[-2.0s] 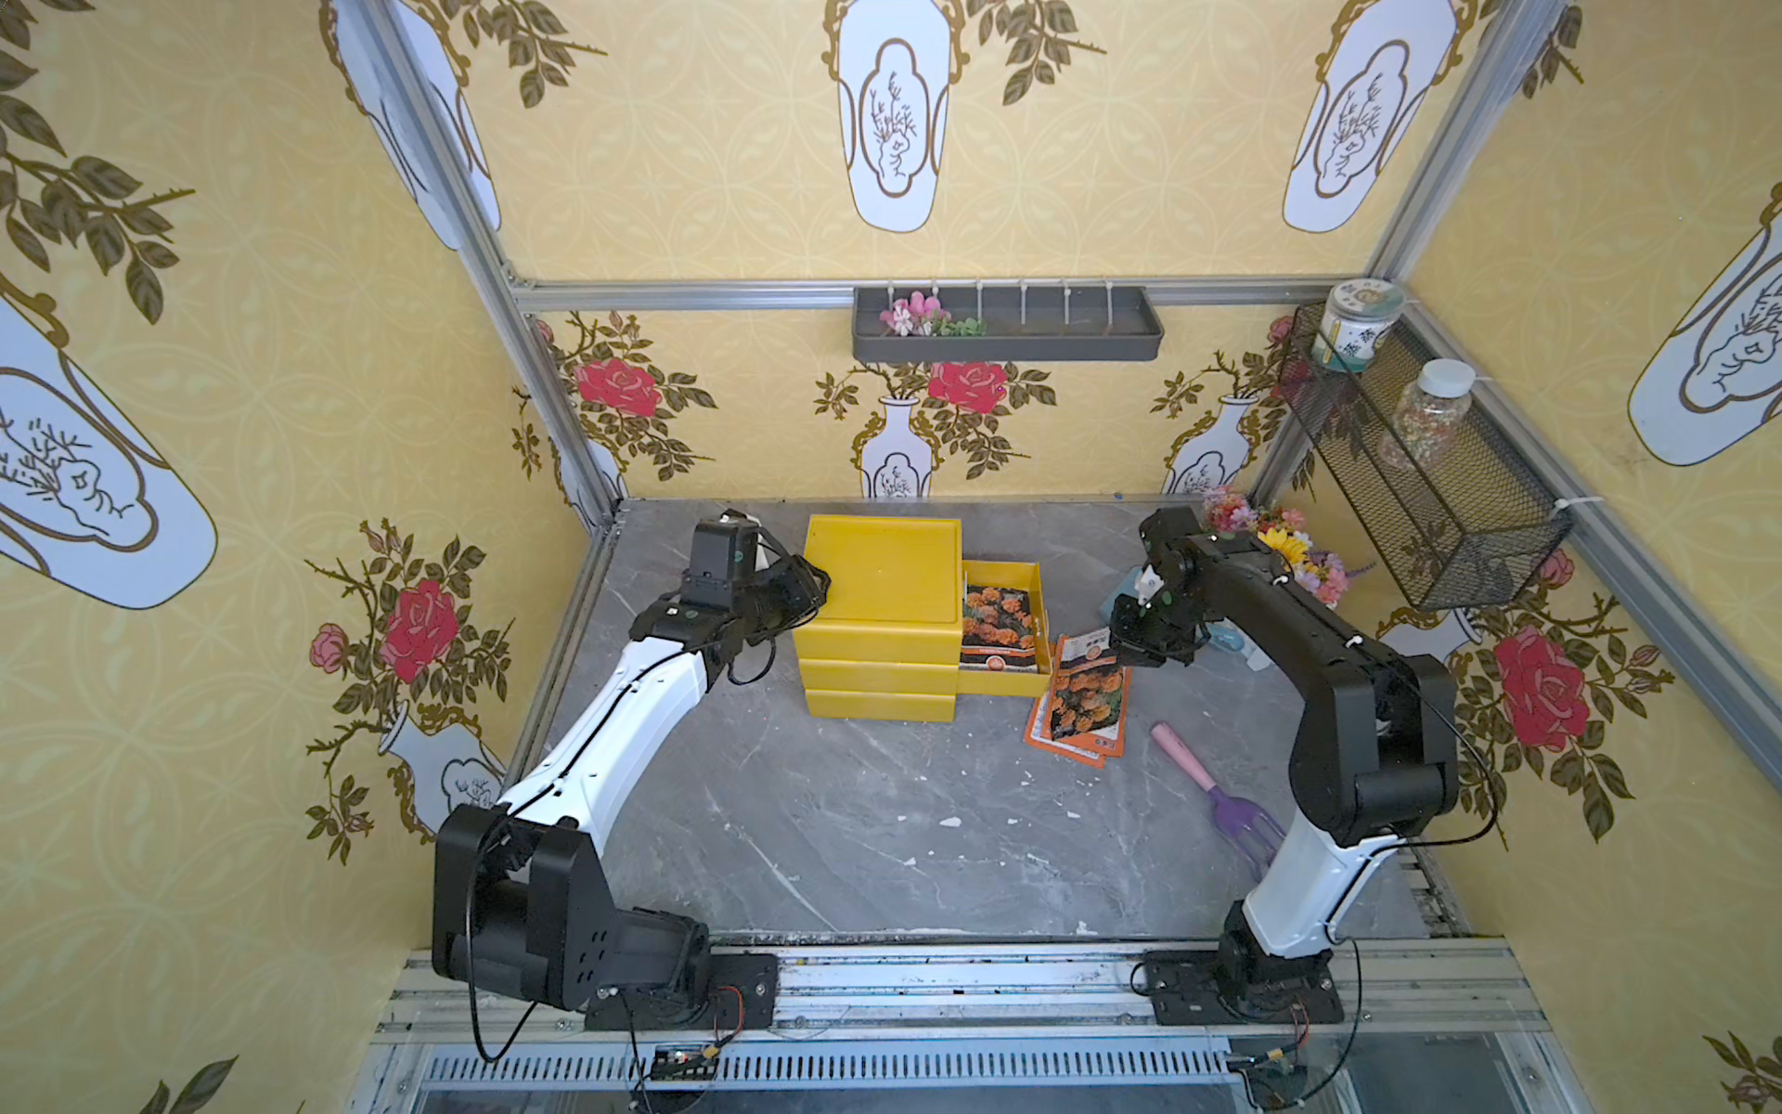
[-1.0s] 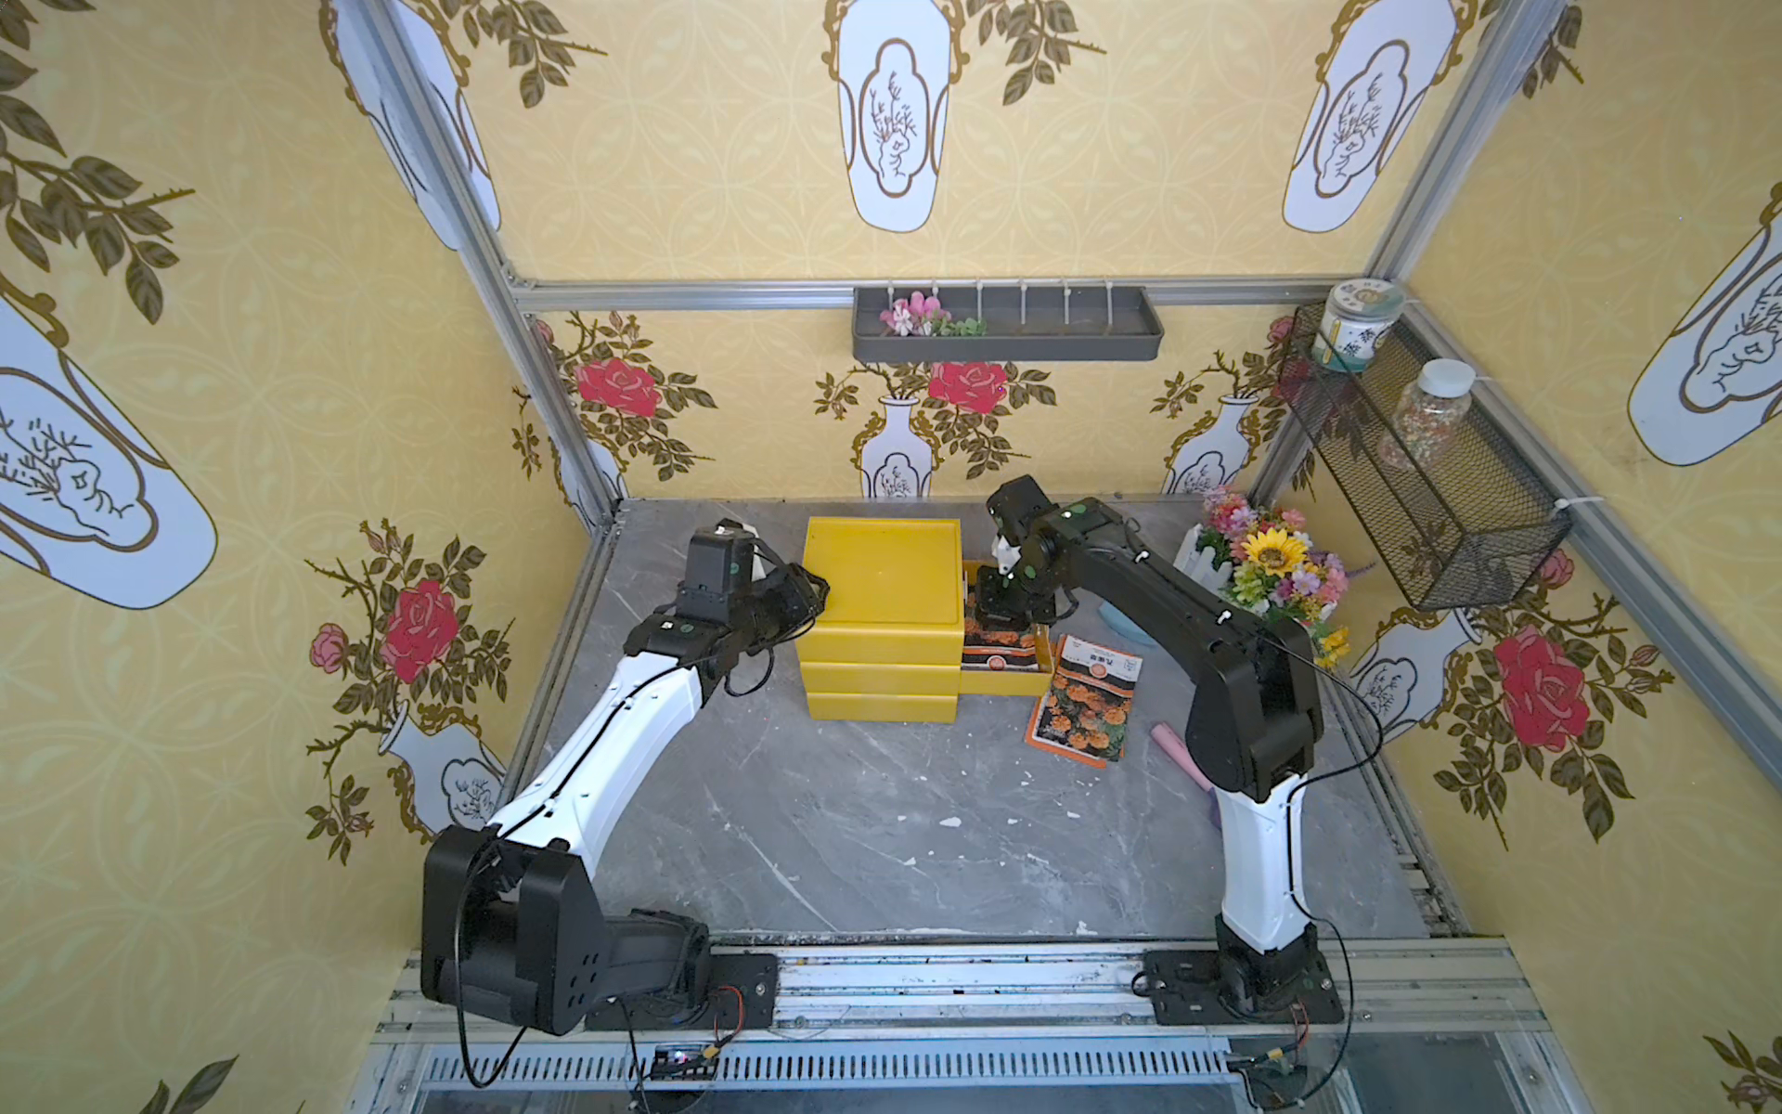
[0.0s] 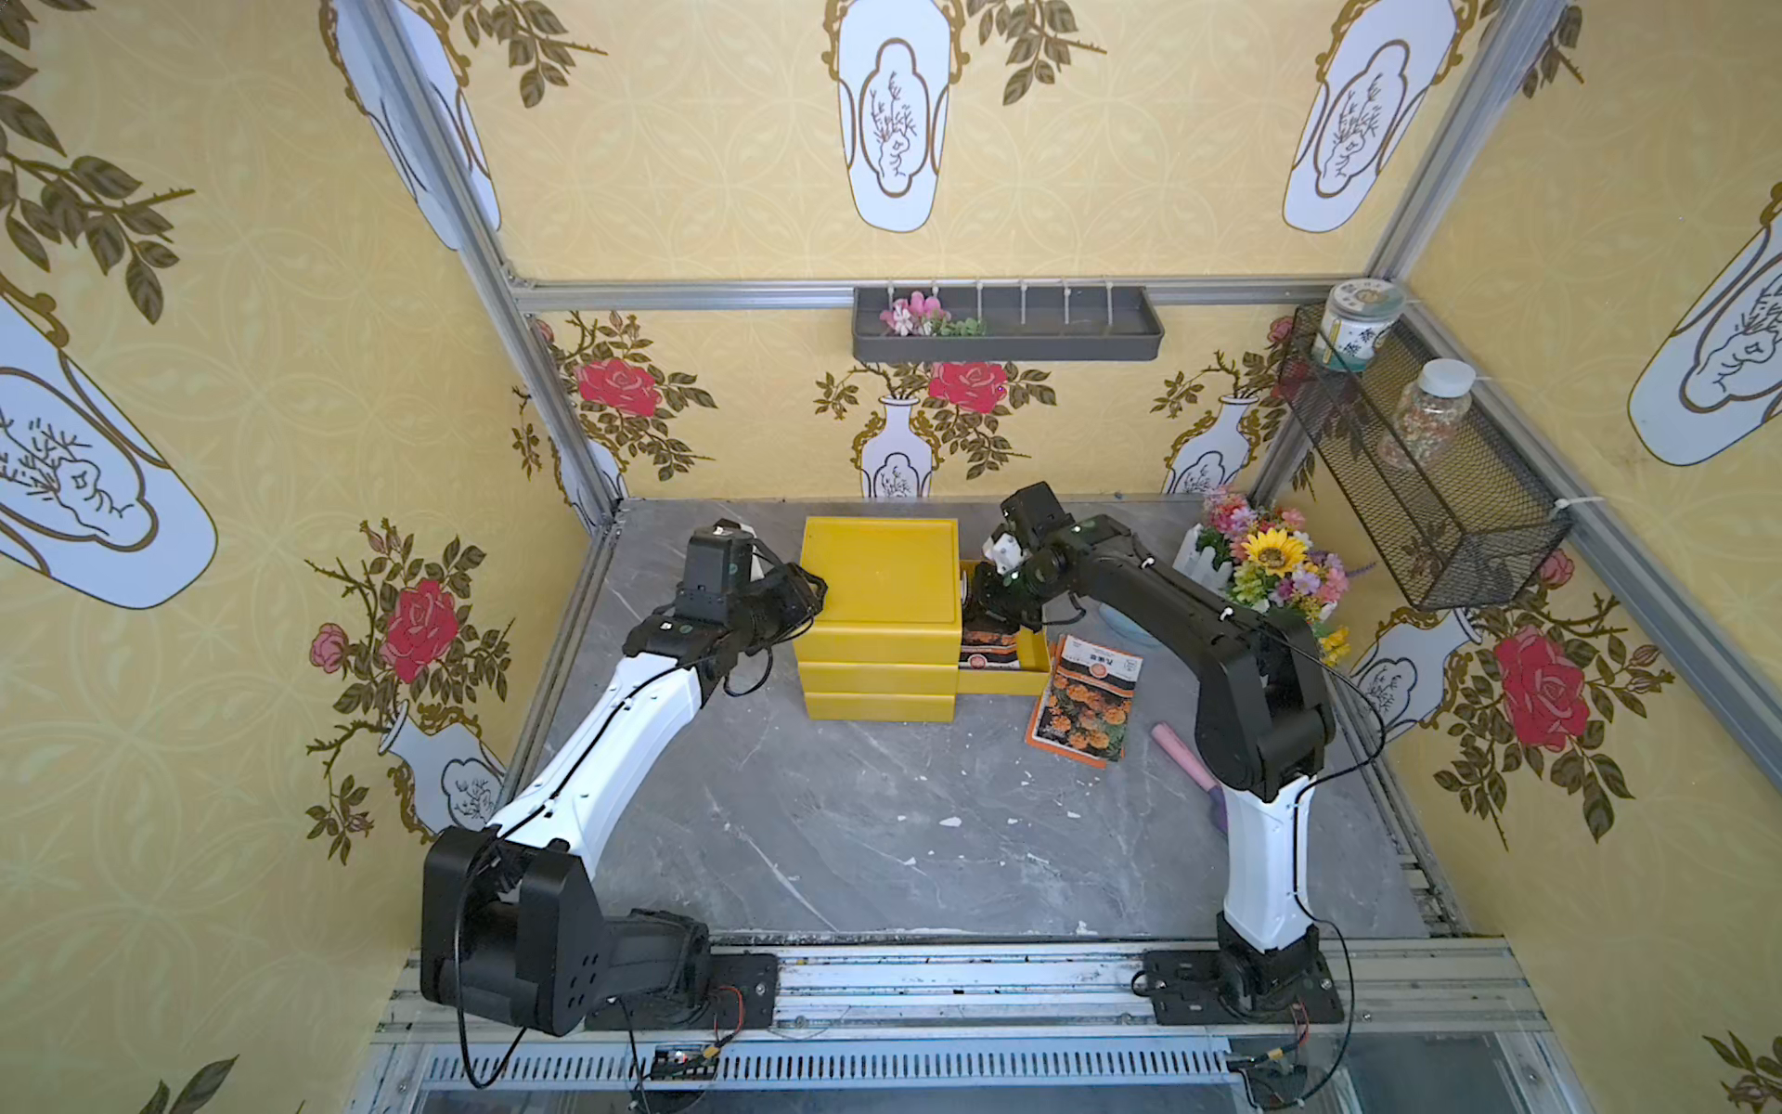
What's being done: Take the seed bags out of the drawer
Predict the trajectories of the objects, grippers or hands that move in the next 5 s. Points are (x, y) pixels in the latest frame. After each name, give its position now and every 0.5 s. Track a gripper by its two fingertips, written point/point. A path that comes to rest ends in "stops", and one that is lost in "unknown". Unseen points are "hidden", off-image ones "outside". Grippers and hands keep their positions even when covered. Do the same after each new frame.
orange flower seed bag: (977, 627) (980, 627) (972, 625) (971, 624) (972, 624) (968, 624) (966, 623) (979, 618) (1057, 604) (1115, 632) (1083, 690)
right gripper: (969, 599)/(980, 621) (977, 602)/(988, 621) (971, 604)/(980, 623) (974, 595)/(983, 613) (975, 592)/(984, 611) (973, 595)/(981, 614) (974, 591)/(981, 608) (993, 578)/(999, 592) (1084, 551)/(1088, 563) (1145, 577)/(1149, 589) (1109, 629)/(1115, 644)

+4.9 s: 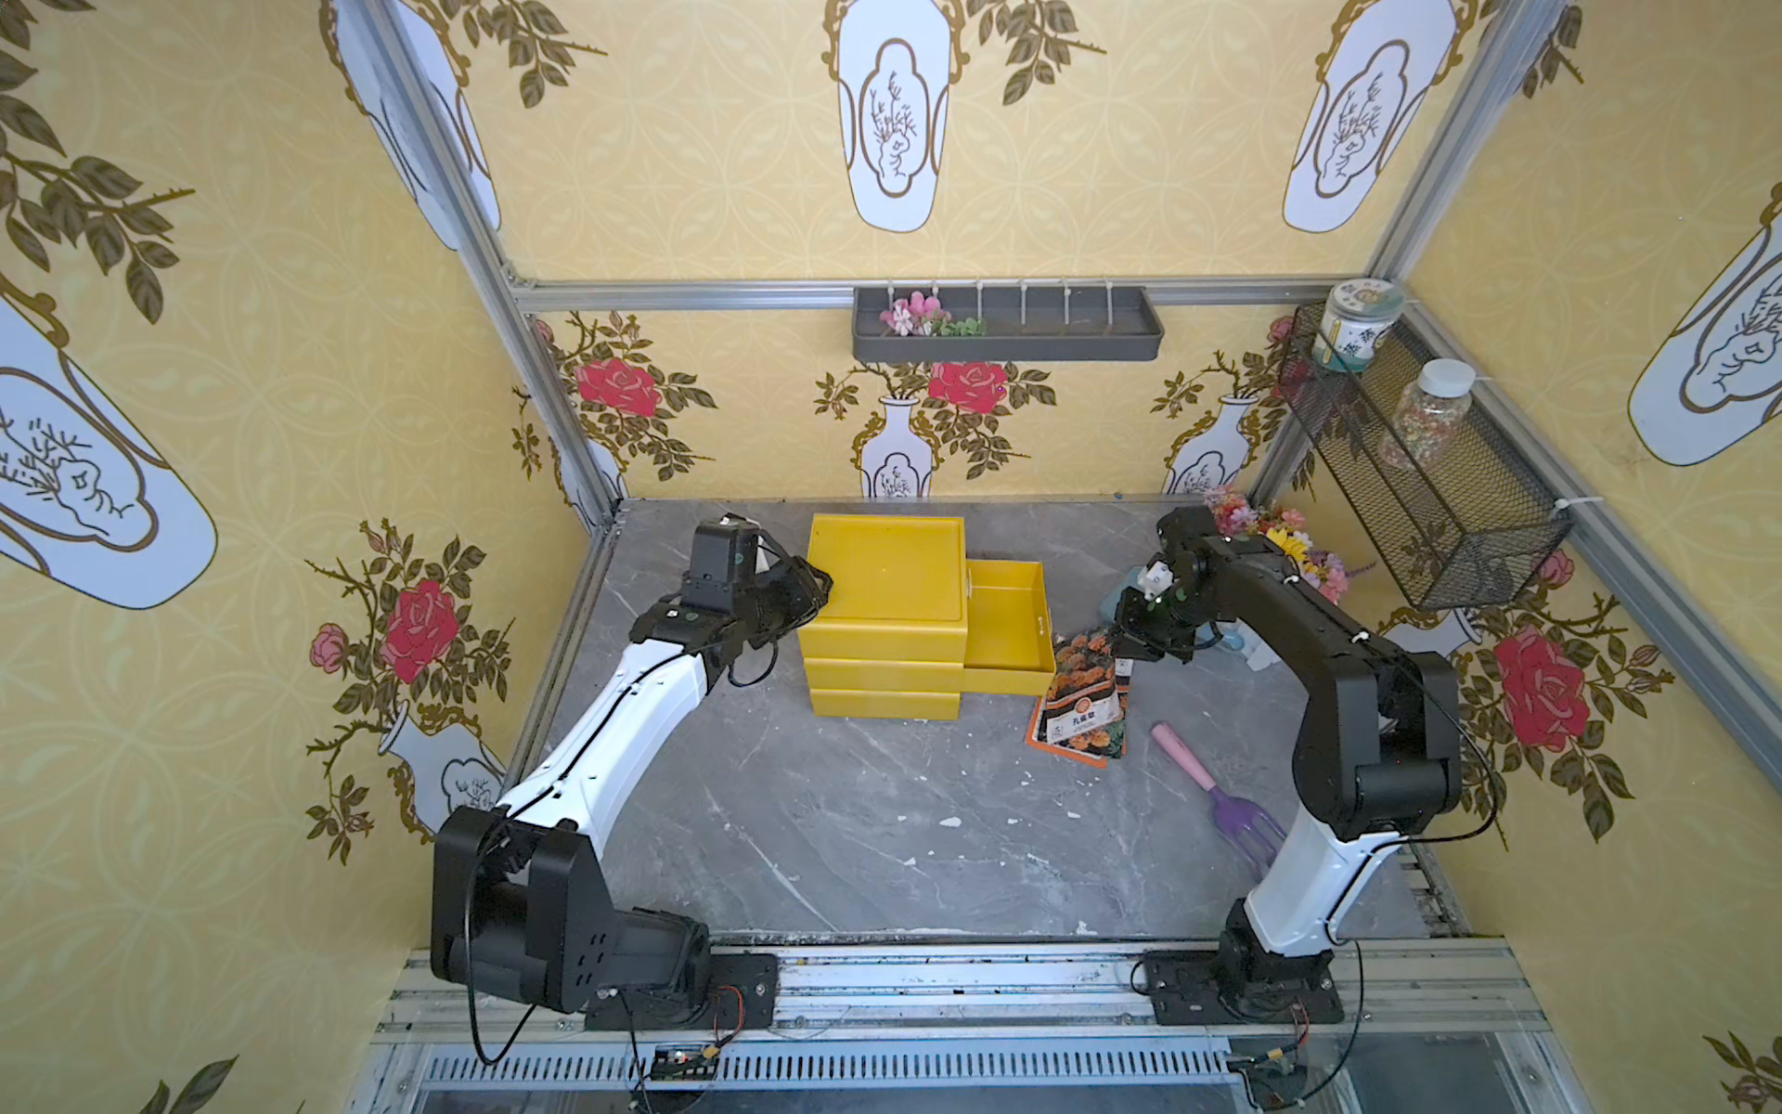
yellow drawer: (986, 627) (986, 627) (919, 627) hidden hidden hidden hidden hidden hidden hidden hidden
right gripper: (1114, 629)/(1119, 643) (1089, 627)/(1100, 646) (998, 622)/(1009, 637) (967, 626)/(989, 642) (960, 631)/(982, 649) (956, 637)/(973, 656) (953, 636)/(963, 651) (988, 629)/(994, 643) (1015, 623)/(1024, 639) (1008, 609)/(1021, 624) (973, 623)/(987, 641)

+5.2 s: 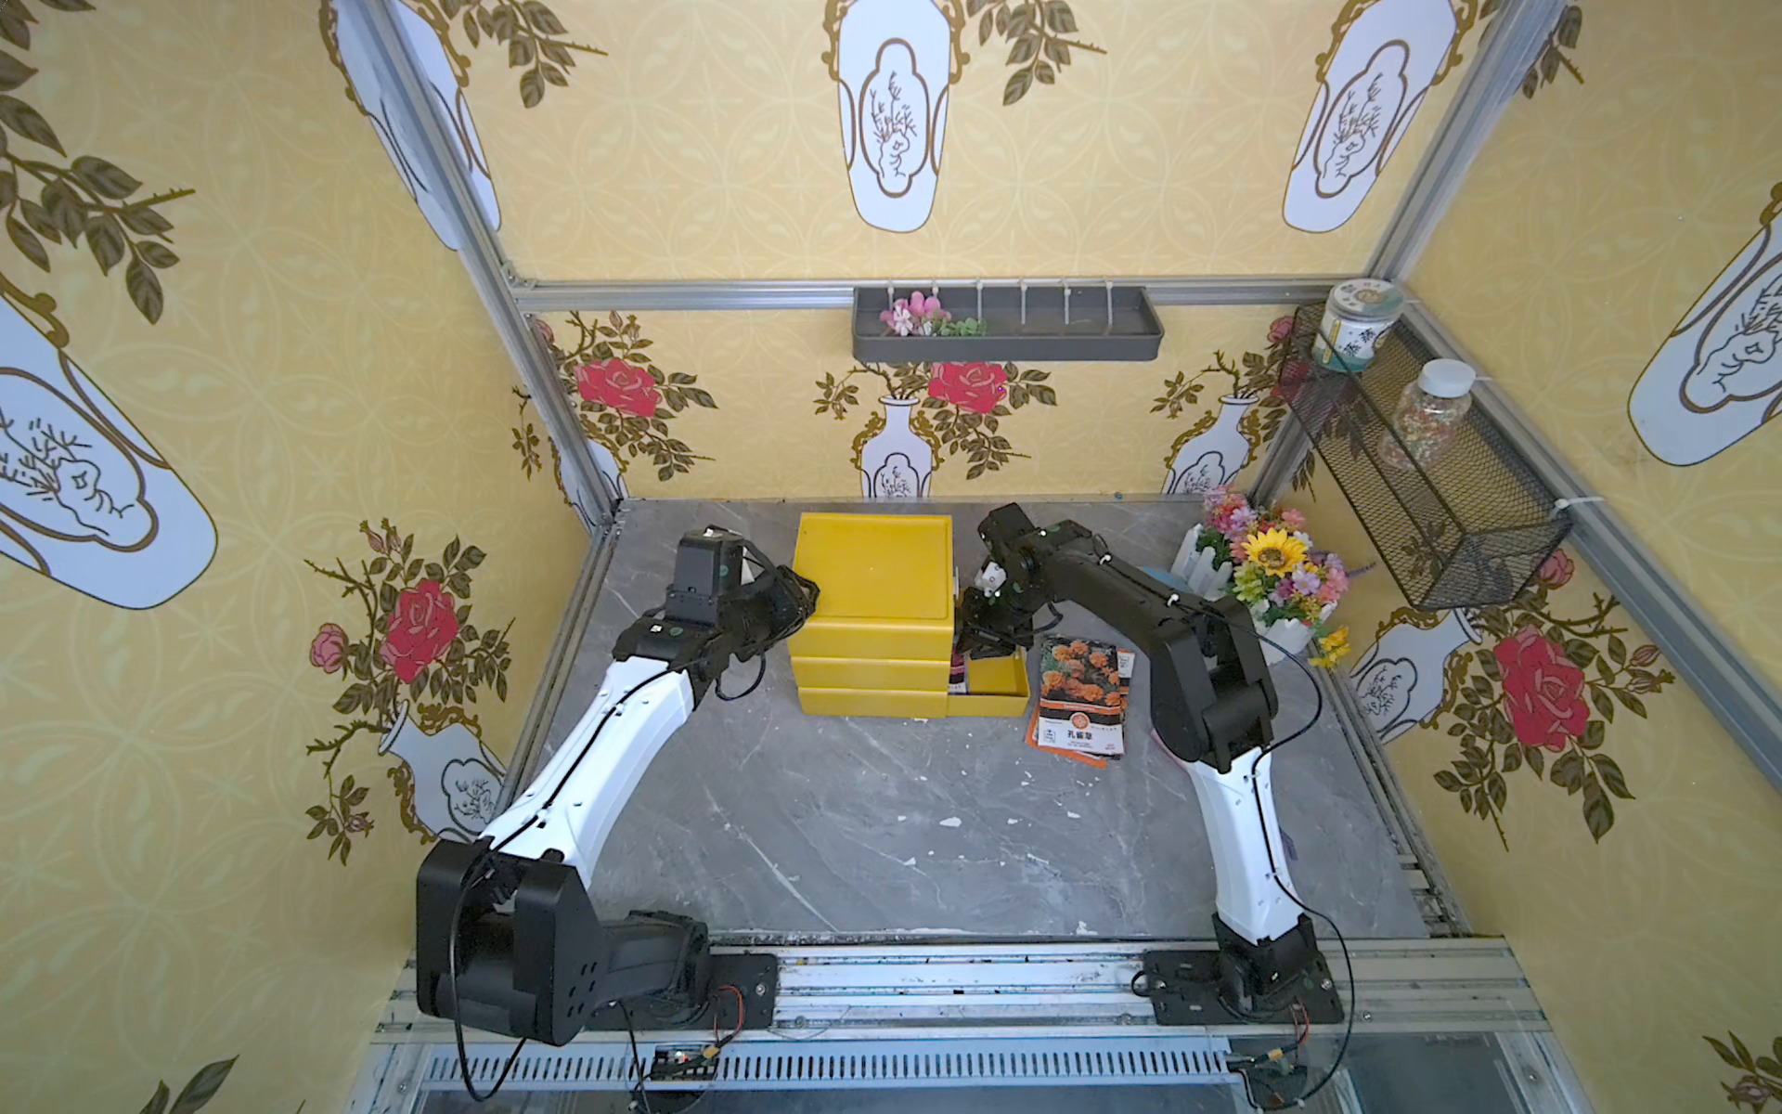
pink flower seed bag: (941, 652) (941, 652) (939, 652) (950, 645) (1008, 635) (1070, 637) (1079, 687) stops
right gripper: (955, 638)/(969, 657) (950, 645)/(964, 664) (949, 651)/(959, 666) (963, 625)/(969, 639) (1032, 610)/(1037, 624) (1107, 612)/(1112, 627) (1108, 654)/(1116, 671) (1073, 630)/(1090, 647) (998, 635)/(1013, 654) (955, 644)/(971, 663) (952, 648)/(965, 664)

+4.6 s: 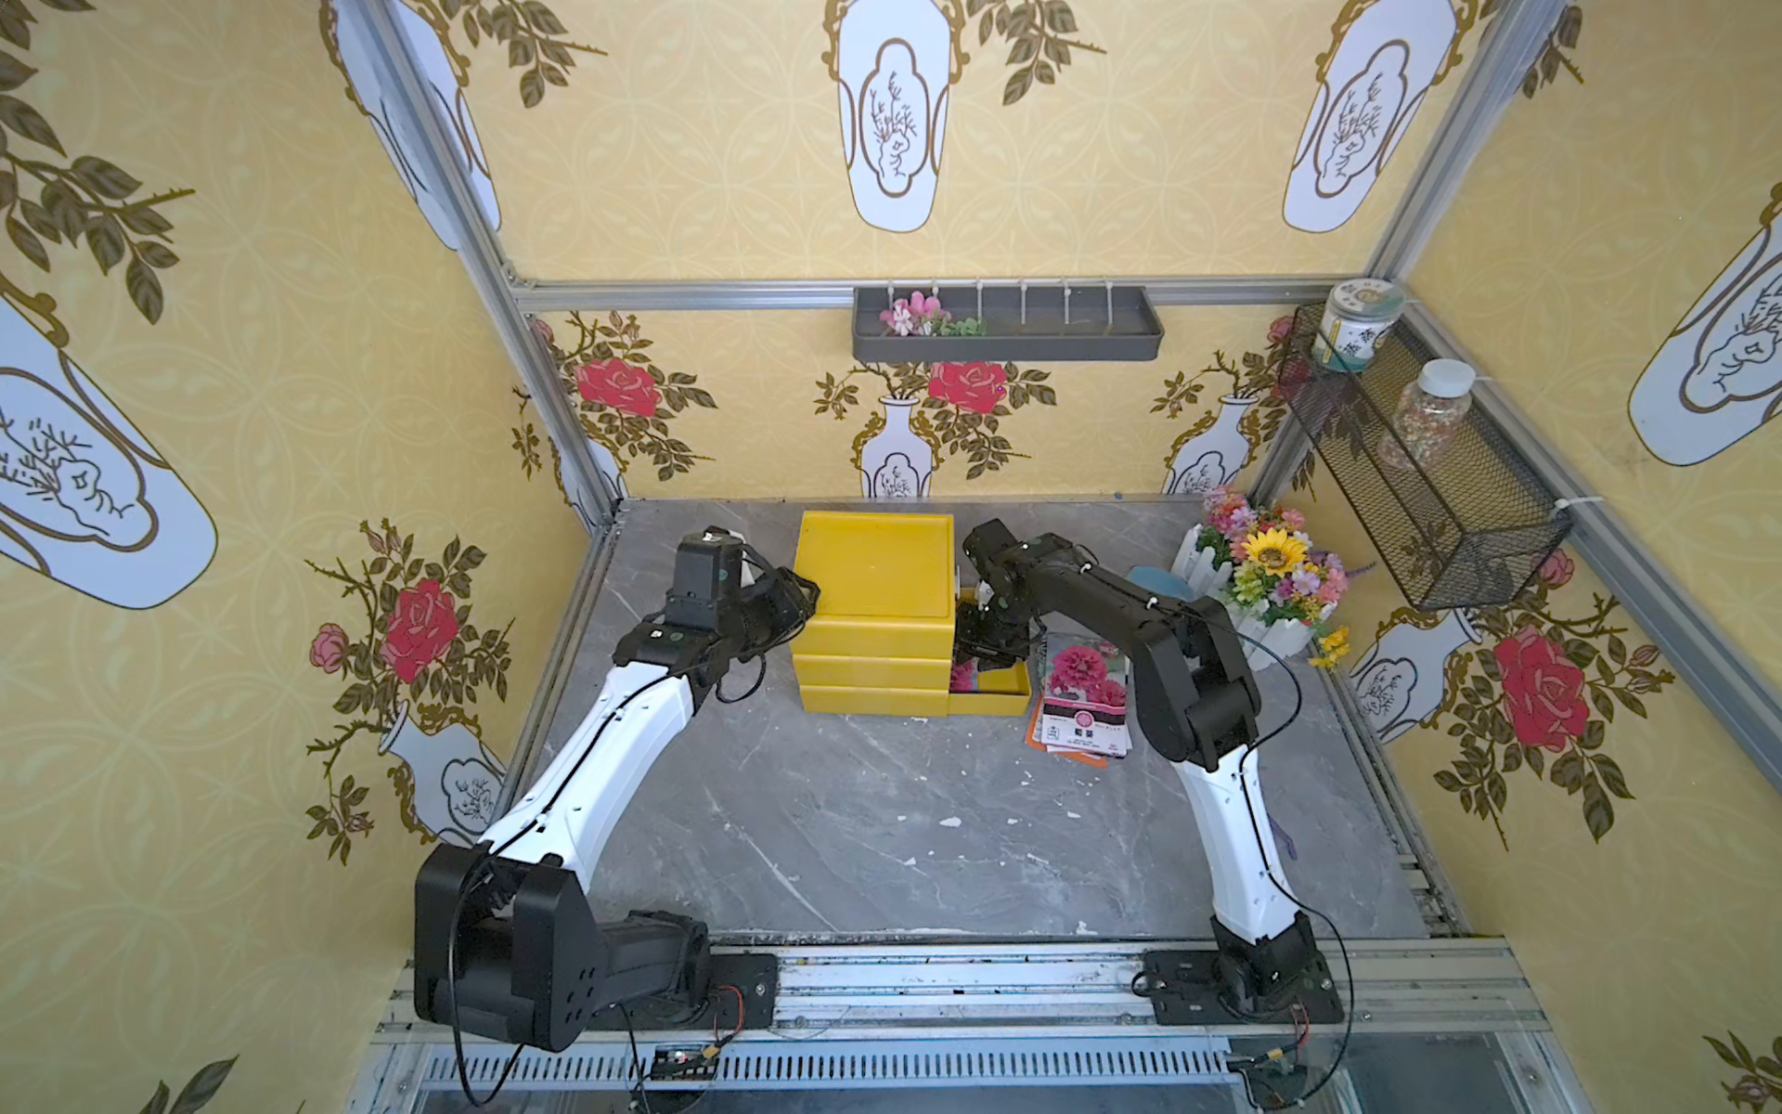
pink flower seed bag: (947, 652) (942, 652) (960, 645) (1019, 643) (1080, 664) (1080, 691) stops
left gripper: (819, 585)/(810, 610) (819, 585)/(810, 610) (819, 585)/(810, 610) (819, 585)/(810, 610) (819, 584)/(810, 609) (819, 583)/(810, 608) (819, 582)/(810, 607) (819, 582)/(810, 607) (778, 554)/(800, 577) (624, 611)/(707, 610) (588, 716)/(671, 679)
right gripper: (952, 646)/(969, 666) (952, 648)/(965, 663) (978, 627)/(986, 641) (1047, 611)/(1052, 625) (1108, 629)/(1117, 644) (1092, 645)/(1111, 663) (1040, 645)/(1060, 664) (973, 648)/(992, 667) (984, 616)/(1015, 636) (1060, 581)/(1072, 605) (1119, 618)/(1122, 654)

